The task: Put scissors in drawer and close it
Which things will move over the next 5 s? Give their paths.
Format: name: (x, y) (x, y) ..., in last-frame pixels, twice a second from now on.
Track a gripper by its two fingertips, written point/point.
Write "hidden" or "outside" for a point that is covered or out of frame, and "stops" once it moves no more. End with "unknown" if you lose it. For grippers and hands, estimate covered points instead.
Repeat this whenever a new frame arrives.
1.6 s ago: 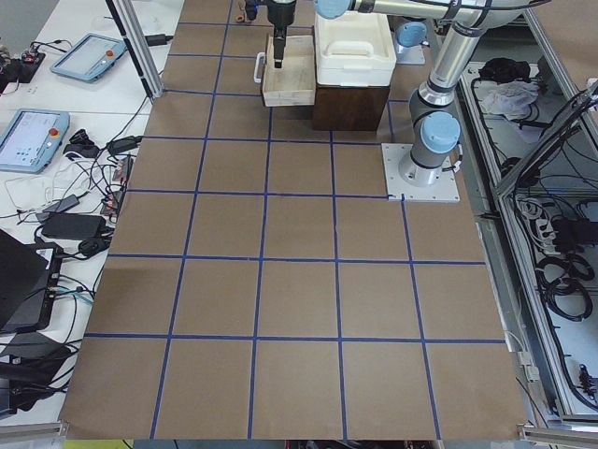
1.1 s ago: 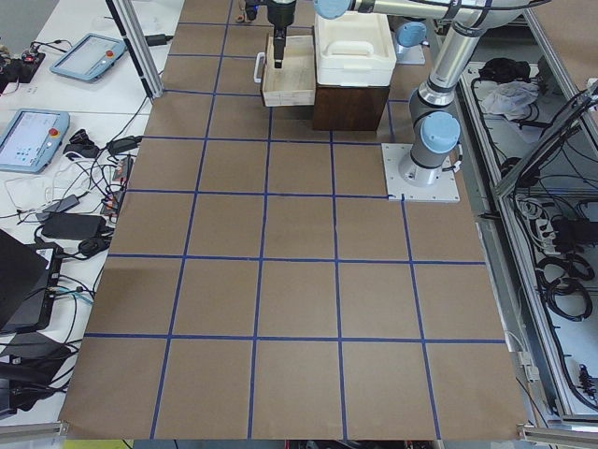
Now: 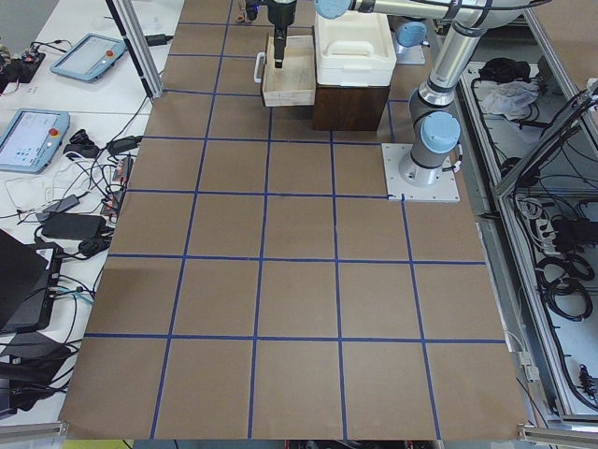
robot's right gripper: outside outside outside outside outside outside outside outside outside (258, 0)/outside (253, 6)/(236, 6)

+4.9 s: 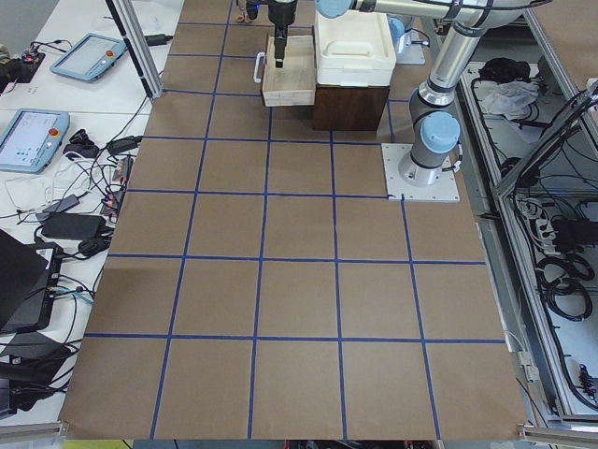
robot's right gripper: (255, 6)/(237, 5) (251, 8)/(234, 8) (251, 11)/(235, 11) (251, 13)/(235, 12) (250, 14)/(237, 14) (247, 13)/(240, 13) outside outside outside (268, 17)/(261, 15) (280, 39)/(273, 37)

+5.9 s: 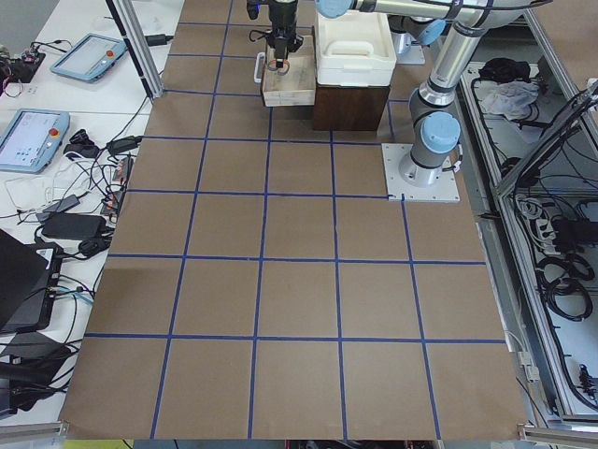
orange-handled scissors: (279, 62) (280, 70) (280, 77) (280, 77) (280, 77) (280, 77) (280, 77) (280, 77) (282, 77) (284, 77) (291, 76)
robot's left gripper: (279, 68)/(280, 50) (279, 68)/(280, 50) (280, 69)/(281, 51) (267, 72)/(267, 53) (257, 67)/(255, 50) (248, 68)/(249, 52) (245, 80)/(247, 65) (246, 87)/(248, 73) (251, 90)/(253, 76) (255, 88)/(258, 74) (260, 84)/(262, 70)
robot's right gripper: (287, 63)/(279, 62) (288, 64)/(277, 62) (283, 49)/(262, 42) (272, 26)/(258, 14) (278, 4)/outside outside stops

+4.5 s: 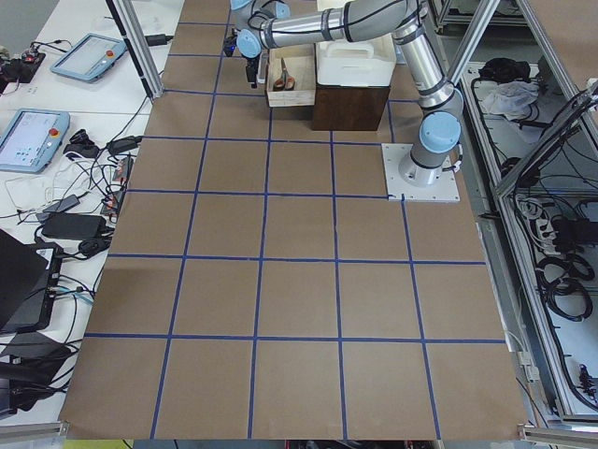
orange-handled scissors: (284, 77) (291, 76) (297, 76) (302, 76) hidden hidden hidden hidden hidden hidden hidden
wooden drawer with white handle: (292, 71) (299, 71) (306, 71) (314, 71) (326, 71) (334, 71) stops
robot's left gripper: (255, 88)/(258, 74) (260, 84)/(262, 70) (266, 81)/(269, 67) (275, 84)/(278, 70) (287, 84)/(290, 71) (298, 87)/(301, 75) (301, 87)/(304, 74) (287, 80)/(290, 67) (266, 67)/(269, 54) (266, 56)/(268, 42) (276, 61)/(278, 45)

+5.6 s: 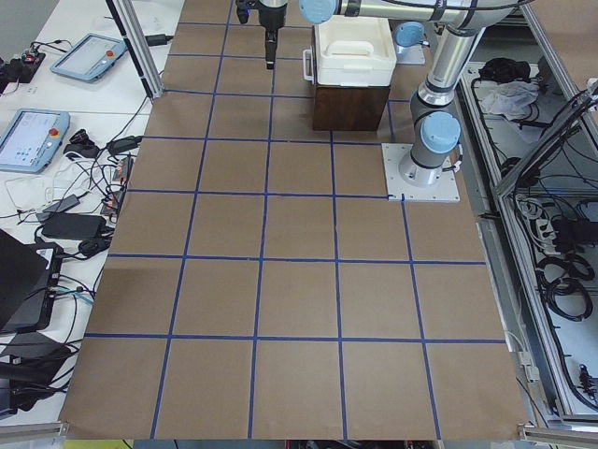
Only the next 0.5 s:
robot's left gripper: (270, 70)/(271, 51) (283, 67)/(282, 48)

